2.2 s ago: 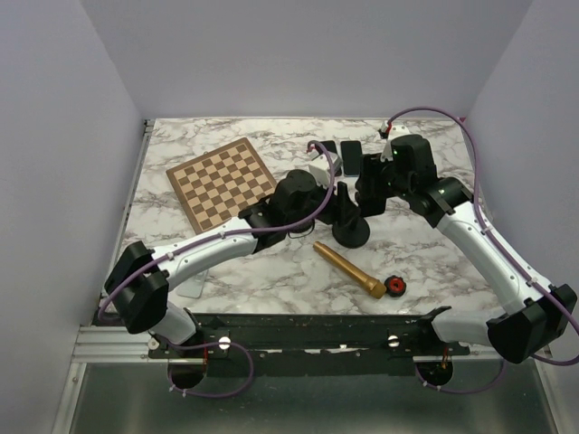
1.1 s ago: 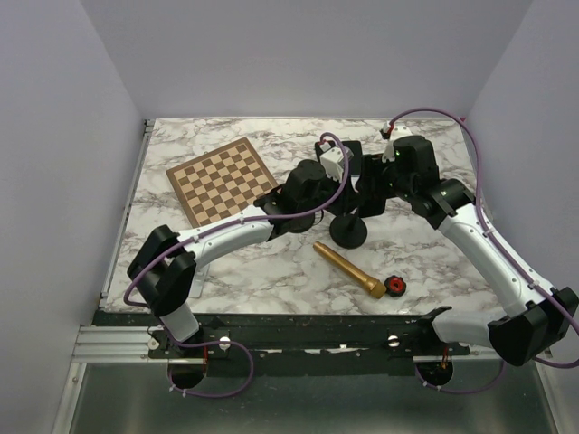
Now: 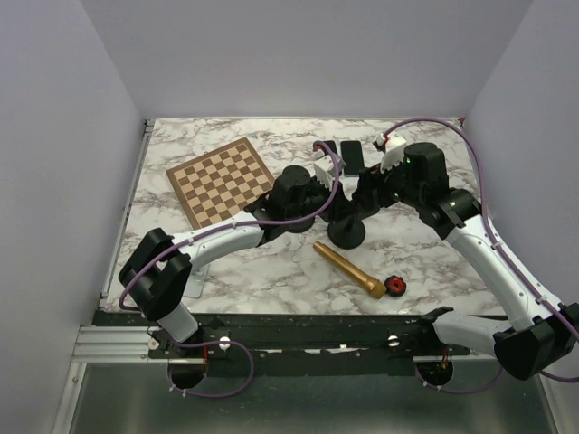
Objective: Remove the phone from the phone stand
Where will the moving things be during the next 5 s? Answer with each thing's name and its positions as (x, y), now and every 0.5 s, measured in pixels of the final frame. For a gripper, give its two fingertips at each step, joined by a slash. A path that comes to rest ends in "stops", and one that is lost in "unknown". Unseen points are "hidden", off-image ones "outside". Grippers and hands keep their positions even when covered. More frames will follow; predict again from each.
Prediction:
black phone: (366, 193) (365, 193) (365, 193) (363, 192) (361, 190) (358, 190) (356, 192) (352, 192) (351, 190) (351, 187) (349, 185)
black round-base phone stand: (348, 222) (347, 222) (346, 222) (345, 222) (345, 222) (345, 222) (341, 221) (334, 221) (328, 220) stops
robot's left gripper: (352, 204)/(356, 207) (350, 206)/(354, 209) (351, 206)/(355, 209) (350, 205)/(353, 209) (348, 204)/(351, 209) (348, 204)/(350, 209) (345, 203)/(348, 207) (337, 205)/(340, 208) (336, 200)/(340, 203) stops
robot's right gripper: (352, 195)/(374, 184) (350, 199)/(370, 186) (352, 200)/(373, 188) (349, 197)/(370, 185) (345, 195)/(364, 182) (344, 194)/(362, 180) (346, 193)/(367, 181) (343, 195)/(364, 182) (343, 189)/(365, 181) (342, 183)/(372, 180) (335, 184)/(366, 182)

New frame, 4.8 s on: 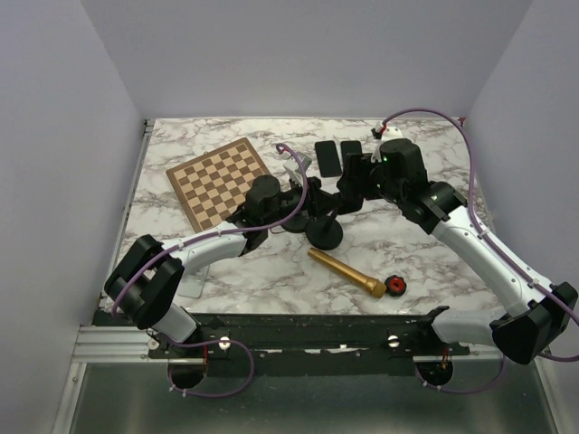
black phone: (350, 185) (347, 185) (346, 186) (350, 192) (365, 192) hidden (412, 173) (390, 164) (385, 159) (377, 160) (378, 161)
black round-base phone stand: (327, 222) (328, 222) (329, 222) (342, 211) (350, 195) (353, 191) stops
robot's left gripper: (336, 197)/(340, 199) (337, 197)/(341, 199) (337, 198)/(341, 201) (332, 205)/(337, 207) (324, 210)/(332, 214) (308, 198)/(326, 209) (260, 145)/(289, 160) (239, 161)/(269, 175) (239, 159)/(270, 173) (242, 159)/(272, 174) (243, 161)/(274, 175)
robot's right gripper: (340, 183)/(371, 180) (332, 184)/(364, 182) (332, 179)/(364, 177) (348, 180)/(348, 180) (357, 178)/(357, 178) (397, 169)/(397, 169) (418, 157)/(418, 157) (395, 147)/(395, 147) (385, 142)/(385, 142) (376, 145)/(379, 145) (371, 149)/(379, 147)

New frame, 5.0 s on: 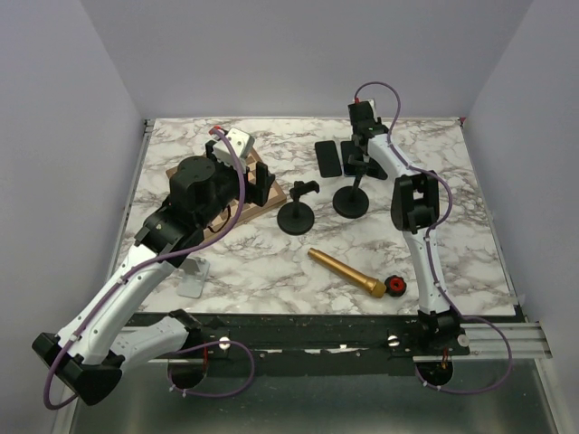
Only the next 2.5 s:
robot's left gripper: (243, 161)/(273, 174) (243, 161)/(273, 174) (243, 161)/(273, 174) (243, 162)/(273, 174) (206, 161)/(241, 171) (149, 173)/(188, 171)
robot's right gripper: (369, 150)/(381, 147) (362, 151)/(382, 147) (365, 125)/(391, 125) (395, 130)/(426, 138) (416, 170)/(447, 176) (440, 179)/(468, 183)

